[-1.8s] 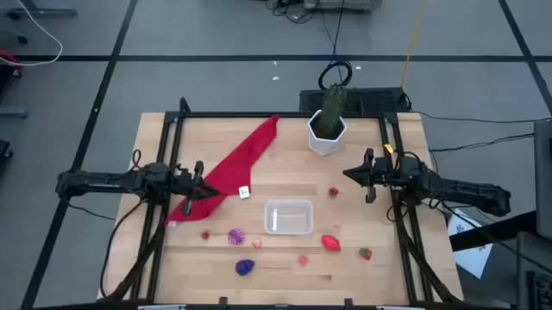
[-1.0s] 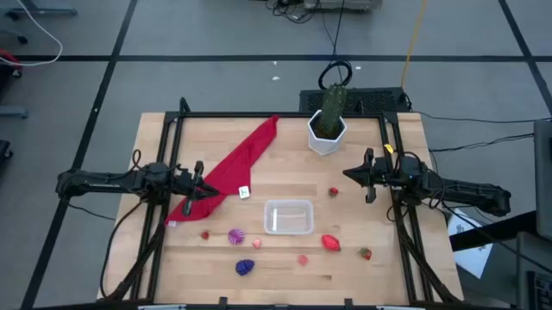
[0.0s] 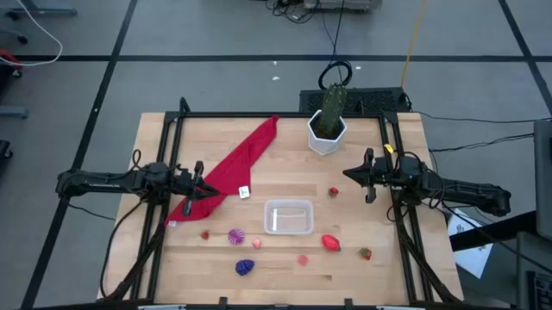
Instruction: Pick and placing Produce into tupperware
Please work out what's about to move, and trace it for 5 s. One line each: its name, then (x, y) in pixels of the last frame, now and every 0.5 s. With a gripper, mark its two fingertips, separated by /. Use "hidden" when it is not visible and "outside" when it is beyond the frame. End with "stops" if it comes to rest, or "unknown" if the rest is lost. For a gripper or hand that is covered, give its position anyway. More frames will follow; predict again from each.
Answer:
robot's left gripper: (220, 193)/(219, 196) (220, 193)/(219, 196) (220, 193)/(219, 195) (220, 190)/(219, 192) (219, 186)/(218, 188) (186, 165)/(186, 168) (202, 164)/(202, 166) (209, 178)/(209, 179) (209, 194)/(209, 196) stops
robot's right gripper: (342, 173)/(342, 173) (342, 173)/(342, 173) (342, 173)/(342, 173) (346, 167)/(346, 167) (353, 165)/(353, 165) (419, 173)/(419, 173) (390, 169)/(390, 169) (372, 184)/(372, 184) (358, 200)/(358, 200) (352, 214)/(352, 214) (349, 218)/(349, 218)

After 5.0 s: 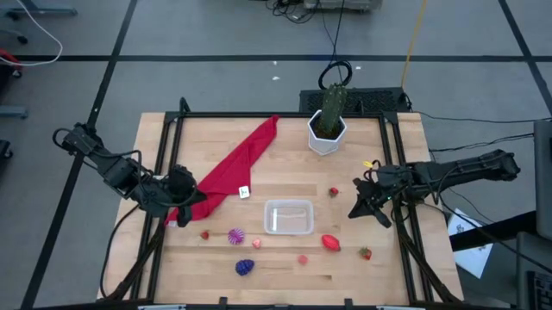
robot's right gripper: (349, 218)/(349, 218) (342, 209)/(342, 209) (338, 202)/(338, 202) (336, 196)/(336, 195) (339, 203)/(337, 190) (343, 206)/(340, 189) (336, 200)/(336, 183) (333, 196)/(334, 181) stops

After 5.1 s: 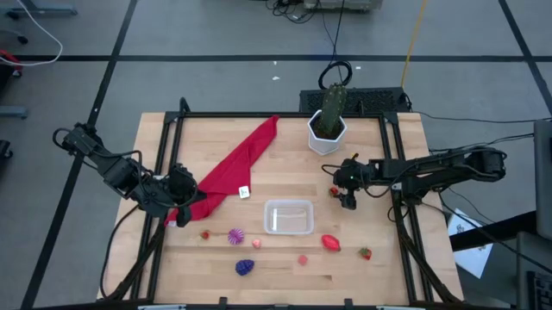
small red strawberry: (333, 192) (334, 191) (335, 190) (333, 190) (333, 189) (333, 189) (333, 189) (322, 201) (309, 209) (295, 215) (297, 219)
robot's right gripper: (333, 196)/(334, 181) (333, 195)/(334, 182) (335, 195)/(336, 185) (333, 194)/(334, 184) (332, 194)/(333, 184) (332, 194)/(333, 184) (331, 192)/(332, 185) (321, 202)/(321, 194) (310, 222)/(307, 212) (296, 220)/(296, 211) (299, 224)/(301, 216)

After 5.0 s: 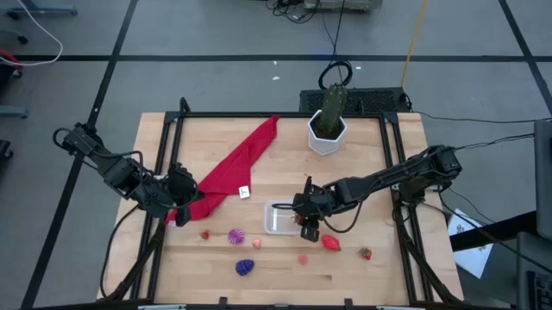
robot's left gripper: (206, 195)/(207, 197) (206, 195)/(207, 197) (206, 195)/(207, 197) (206, 195)/(207, 197) (206, 195)/(207, 197) (206, 195)/(207, 197) (206, 195)/(207, 197) (206, 195)/(207, 197) (219, 211)/(220, 213) (228, 227)/(229, 229) (230, 226)/(230, 237)
robot's right gripper: (299, 224)/(301, 216) (299, 223)/(301, 215) (299, 222)/(300, 214) (299, 222)/(300, 214) (298, 220)/(300, 212) (298, 219)/(299, 211) (298, 221)/(299, 210) (287, 222)/(285, 210) (298, 237)/(293, 223) (304, 236)/(299, 222) (304, 236)/(299, 222)

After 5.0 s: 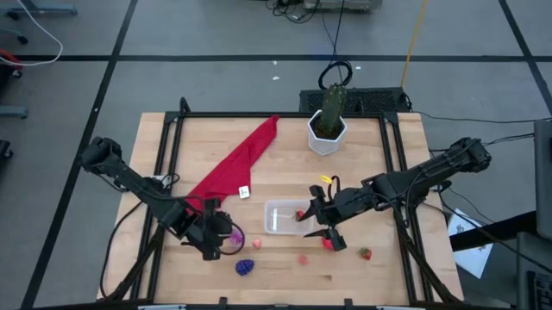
robot's left gripper: (230, 226)/(230, 237) (233, 221)/(233, 239) (232, 224)/(228, 243) (233, 225)/(227, 242) (237, 225)/(228, 242) (238, 230)/(228, 245) (242, 228)/(232, 242) stops
robot's right gripper: (304, 236)/(299, 222) (304, 236)/(299, 222) (302, 236)/(297, 222) (301, 235)/(296, 220) (296, 229)/(292, 215) stops

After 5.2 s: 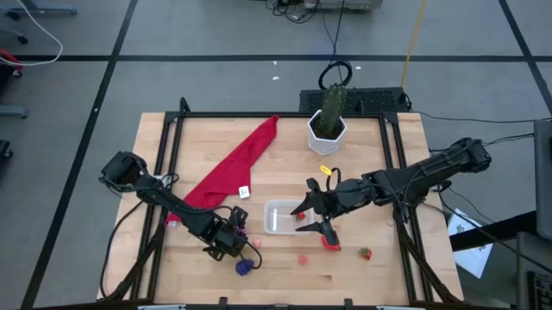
purple striped toy produce: (238, 235) (239, 232) (248, 230) (264, 219) (277, 211) hidden hidden hidden hidden hidden hidden
robot's left gripper: (244, 228)/(236, 241) (245, 227)/(237, 241) (254, 224)/(248, 239) (272, 208)/(267, 224) (284, 202)/(279, 218) (283, 205)/(278, 220) stops
robot's right gripper: (295, 229)/(291, 215) (295, 229)/(291, 215) (295, 212)/(292, 197) (311, 199)/(309, 184) (318, 190)/(317, 175) (329, 184)/(327, 169) stops

